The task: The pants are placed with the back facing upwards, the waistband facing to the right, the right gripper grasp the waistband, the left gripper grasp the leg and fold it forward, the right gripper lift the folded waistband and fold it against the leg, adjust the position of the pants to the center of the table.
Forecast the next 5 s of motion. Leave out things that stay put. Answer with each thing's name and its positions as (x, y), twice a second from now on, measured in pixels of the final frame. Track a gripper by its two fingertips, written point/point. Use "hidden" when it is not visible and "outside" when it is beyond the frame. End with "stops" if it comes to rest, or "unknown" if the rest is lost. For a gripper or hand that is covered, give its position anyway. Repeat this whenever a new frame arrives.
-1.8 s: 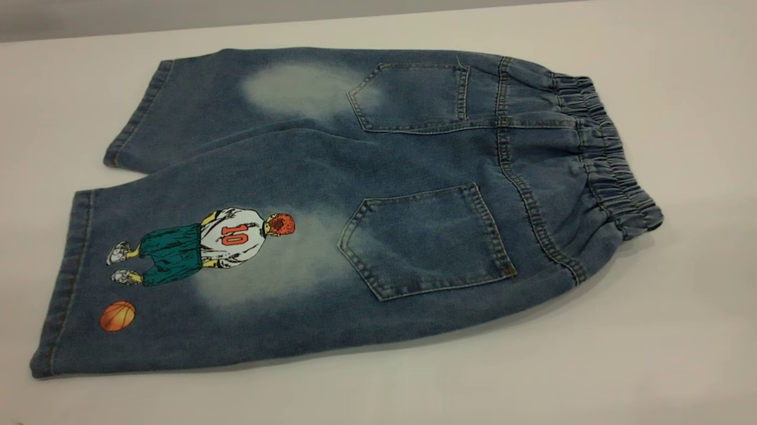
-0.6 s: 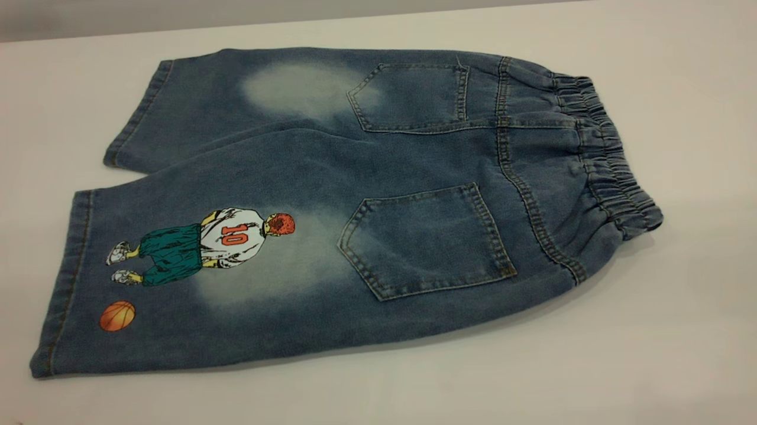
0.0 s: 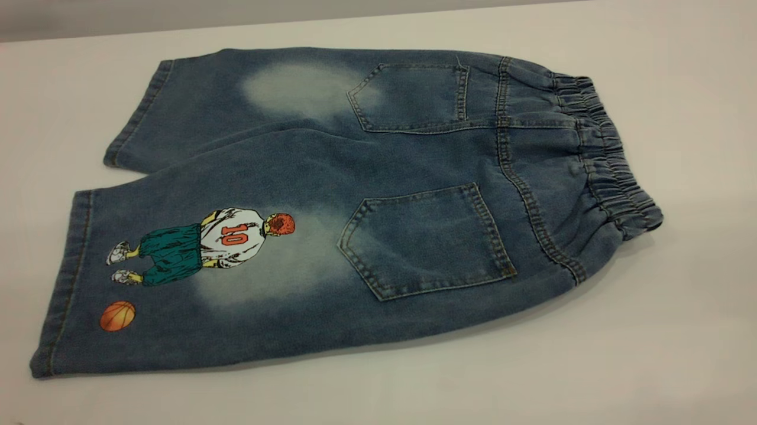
robot's right gripper: outside outside outside outside outside outside (696, 122)/(720, 168) (674, 174)/(698, 218) (657, 191)/(676, 237) (644, 185)/(662, 232) (613, 191)/(634, 235)

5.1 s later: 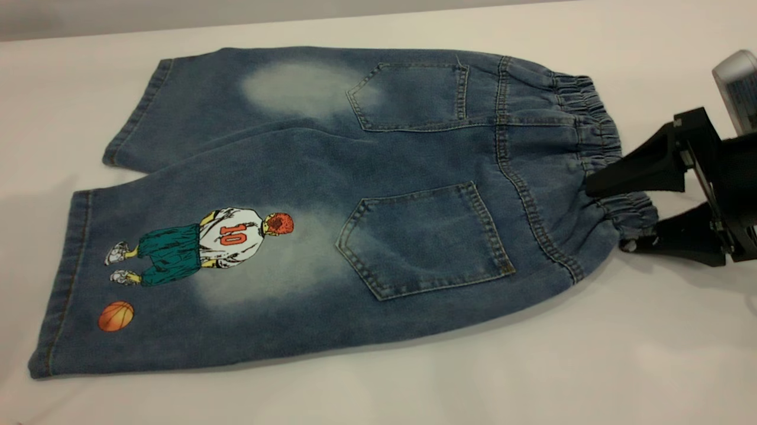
robot's left gripper: outside outside outside outside outside/(45, 122) outside/(37, 272) (53, 315)/(93, 326) (61, 359)/(97, 379) (75, 352)/(110, 372) (81, 361)/(115, 380) (90, 366)/(106, 375)
robot's right gripper: (614, 192)/(635, 235) (629, 213)/(638, 228) (628, 170)/(630, 173) (644, 117)/(645, 120) (636, 105)/(638, 108) stops

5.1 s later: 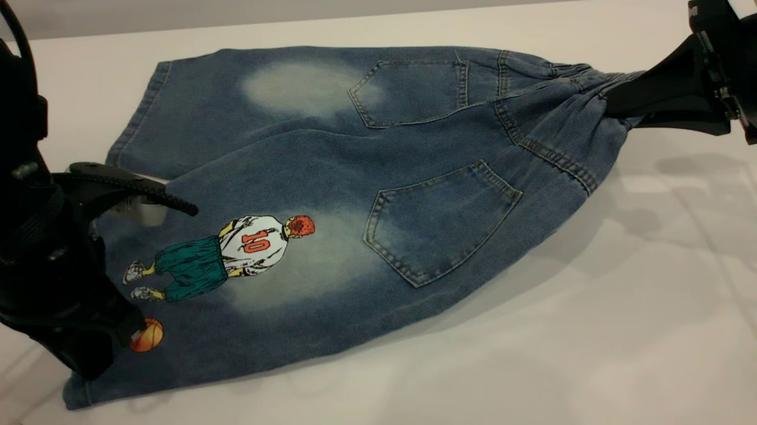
blue denim pants: (330, 197) (332, 192) (334, 175) (336, 153) (336, 126) (337, 100) (337, 77) (338, 75) stops
robot's left gripper: (94, 368)/(104, 374) (108, 325)/(112, 327) (62, 252)/(67, 254) (97, 146)/(102, 148) (141, 38)/(146, 39) outside outside outside outside (162, 11)/(165, 12) (160, 9)/(164, 10)
robot's right gripper: (636, 110)/(638, 113) (636, 109)/(638, 112) (637, 109)/(639, 112) (639, 72)/(640, 75) (637, 19)/(639, 23) outside (617, 1)/(620, 3) (610, 17)/(612, 19) (630, 31)/(633, 33) (627, 24)/(630, 27) (613, 10)/(646, 33)

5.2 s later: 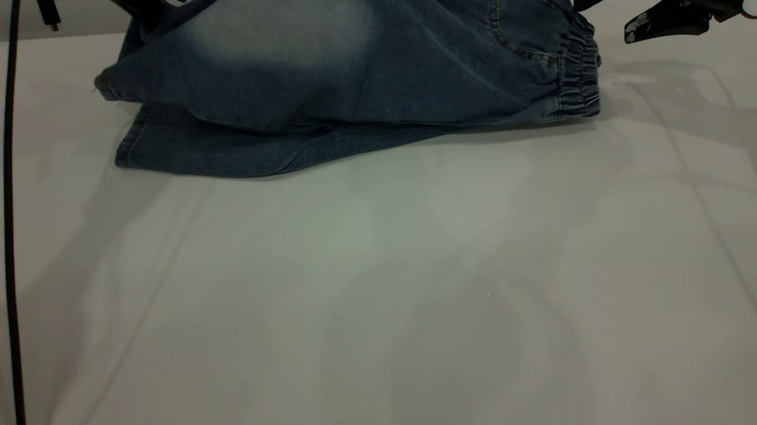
blue denim pants: (342, 73) (332, 88) (332, 90) (332, 90) (332, 90) (332, 90) (329, 89) (324, 86) stops
robot's left gripper: (160, 8)/(164, 9) (147, 1)/(165, 11) outside/(180, 8) outside outside outside outside outside outside/(343, 17) (360, 29)/(394, 44) (359, 57)/(392, 72)
robot's right gripper: (613, 9)/(649, 34) (609, 9)/(643, 35) (601, 19)/(633, 49) (579, 44)/(606, 76) (575, 50)/(600, 82) (571, 48)/(595, 81) (552, 49)/(573, 76) (556, 47)/(559, 51) (568, 26)/(572, 30) (558, 22)/(562, 26) outside

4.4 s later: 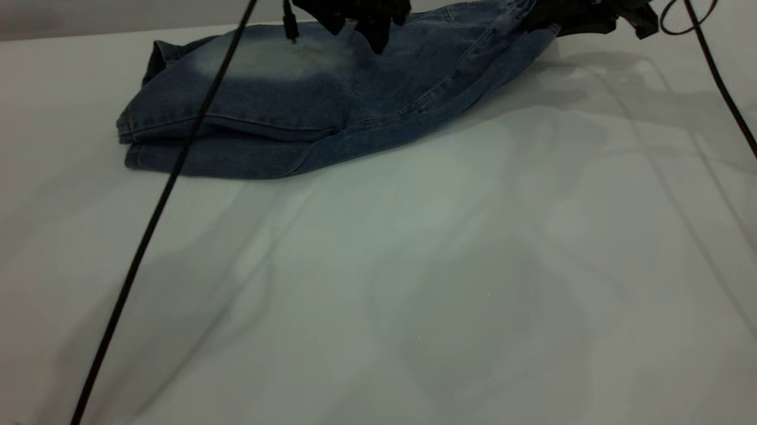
blue denim pants: (324, 85) (321, 87) (318, 89) (315, 91) (315, 91) (315, 91) (314, 91) (310, 91) (291, 93) (273, 97) (267, 101)
robot's left gripper: (354, 23)/(389, 38) (359, 57)/(392, 72) (359, 58)/(392, 73) (329, 28)/(363, 46) outside (265, 26)/(303, 33) (237, 68)/(275, 78) (221, 86)/(258, 97) (215, 90)/(253, 101) (216, 87)/(254, 97) outside
robot's right gripper: (560, 25)/(564, 29) outside outside outside outside outside outside outside outside outside outside

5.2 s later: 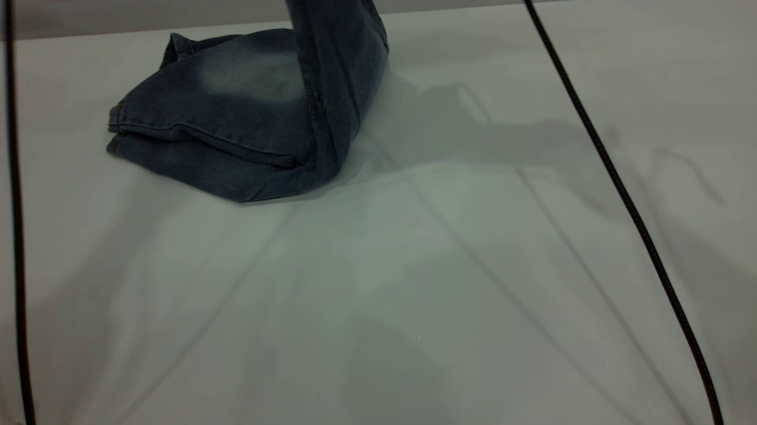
blue denim pants: (265, 102) (257, 108) (241, 119) (225, 130) (215, 134) stops
robot's left gripper: outside outside outside outside outside outside outside outside outside (268, 69)/(307, 81) (259, 93)/(295, 108)
robot's right gripper: outside (265, 2)/(271, 6) (197, 37)/(205, 42) (183, 58)/(226, 85) (202, 4)/(249, 33) outside outside outside outside outside outside

